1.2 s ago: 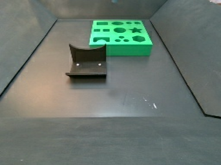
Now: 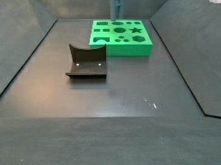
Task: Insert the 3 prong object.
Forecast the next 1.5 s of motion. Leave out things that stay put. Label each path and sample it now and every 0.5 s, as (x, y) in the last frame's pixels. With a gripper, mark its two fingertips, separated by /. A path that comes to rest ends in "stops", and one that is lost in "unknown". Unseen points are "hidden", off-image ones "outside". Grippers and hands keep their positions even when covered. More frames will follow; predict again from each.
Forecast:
blue three-prong peg: (117, 0) (121, 6) (124, 17) (122, 19)
robot gripper: outside outside (133, 7)/(117, 3) (129, 10)/(114, 7)

